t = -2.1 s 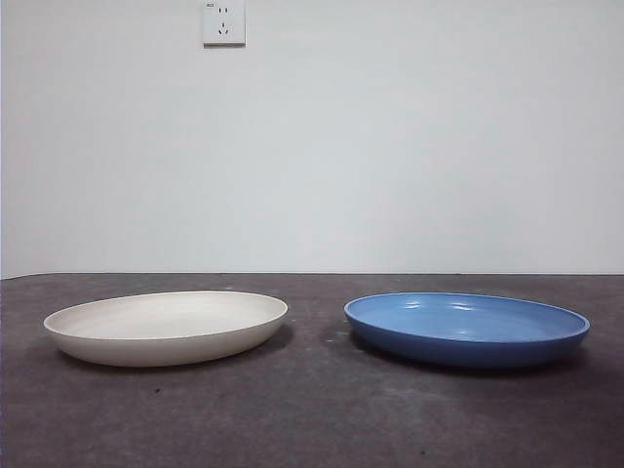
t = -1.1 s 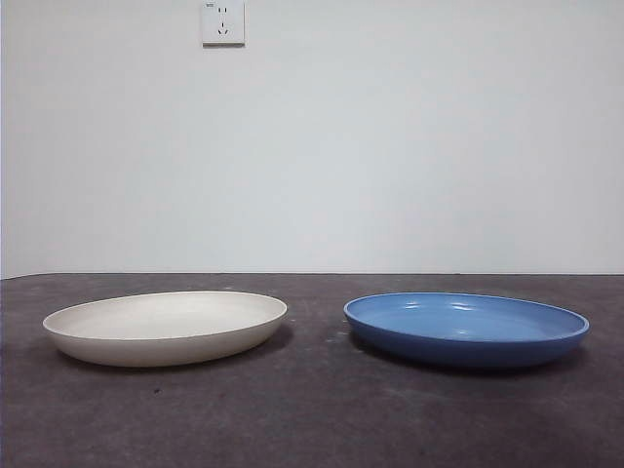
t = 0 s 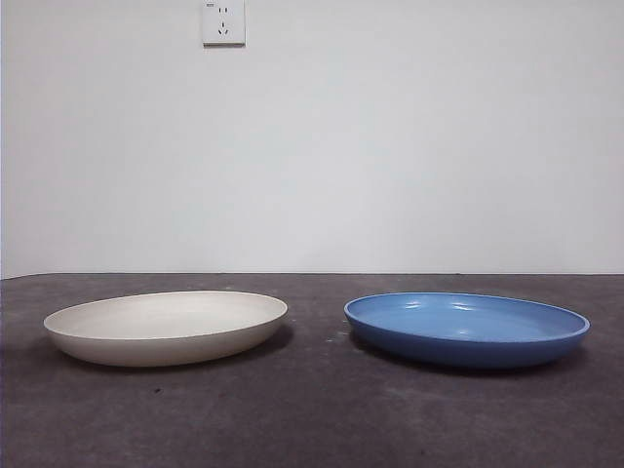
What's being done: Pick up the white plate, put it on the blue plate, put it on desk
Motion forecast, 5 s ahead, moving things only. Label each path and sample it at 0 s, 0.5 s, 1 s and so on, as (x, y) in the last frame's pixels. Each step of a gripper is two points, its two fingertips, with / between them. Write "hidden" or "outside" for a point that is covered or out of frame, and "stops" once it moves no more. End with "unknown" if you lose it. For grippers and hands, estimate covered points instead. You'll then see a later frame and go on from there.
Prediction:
white plate: (165, 329) (165, 329) (165, 329) (165, 329) (165, 329) (165, 329) (165, 329) (166, 329) (168, 329) (168, 327) (181, 289)
left gripper: outside outside (0, 78)/(20, 31) (0, 117)/(77, 80) (34, 210)/(117, 182) (50, 280)/(132, 257) (56, 316)/(129, 299) (63, 318)/(109, 313) (70, 321)/(84, 322) (71, 317)/(78, 319) (86, 262)/(93, 264)

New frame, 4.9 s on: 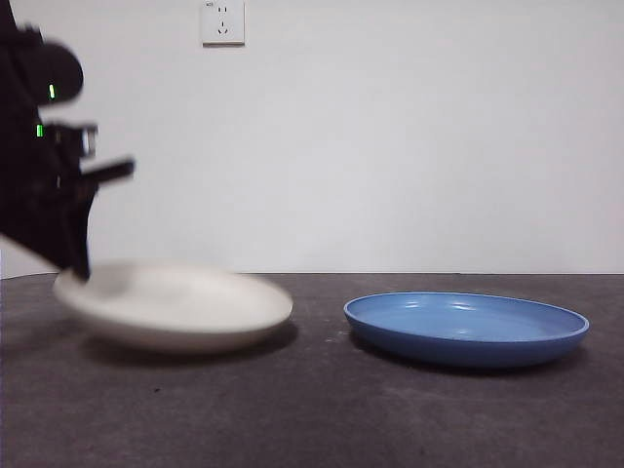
white plate: (174, 307) (259, 202) (382, 208) (449, 258) (460, 301) (464, 318) stops
left gripper: (79, 278)/(86, 280) (161, 190)/(168, 192) (276, 201)/(282, 202) (335, 247)/(348, 245) (336, 283)/(370, 275) (332, 230)/(375, 215) (248, 87)/(292, 63) (148, 81)/(190, 35) (119, 112)/(158, 54) stops

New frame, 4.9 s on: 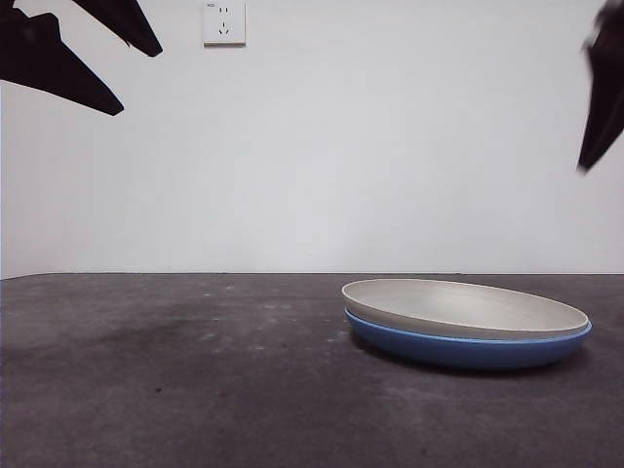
white plate: (464, 318) (464, 318) (464, 318) (465, 318) (465, 314) (438, 221) (352, 200) (303, 275) (298, 310) (298, 316) (298, 316)
blue plate: (467, 331) (467, 331) (467, 331) (468, 332) (469, 328) (440, 234) (355, 213) (307, 291) (301, 324) stops
right gripper: (581, 171)/(622, 200) (546, 266)/(612, 290) (544, 306)/(592, 324) (558, 321)/(572, 326) (557, 314)/(566, 316) (528, 231)/(535, 233) (443, 207)/(450, 210) (399, 273)/(406, 276) (395, 308)/(401, 310) (378, 288)/(429, 308) (410, 147)/(461, 169)

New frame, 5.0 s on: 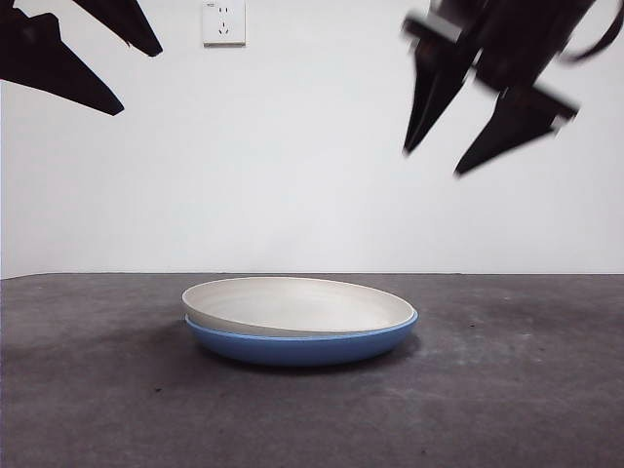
left gripper: (119, 112)/(158, 54) (119, 112)/(158, 54) (119, 112)/(158, 54) (119, 111)/(157, 55) (128, 98)/(147, 70) (134, 89)/(139, 81) (132, 78)/(138, 71) outside outside outside outside
right gripper: (407, 153)/(457, 175) (481, 13)/(534, 51) (548, 2)/(588, 61) (549, 40)/(591, 104) (559, 58)/(582, 90) (567, 71)/(575, 79) stops

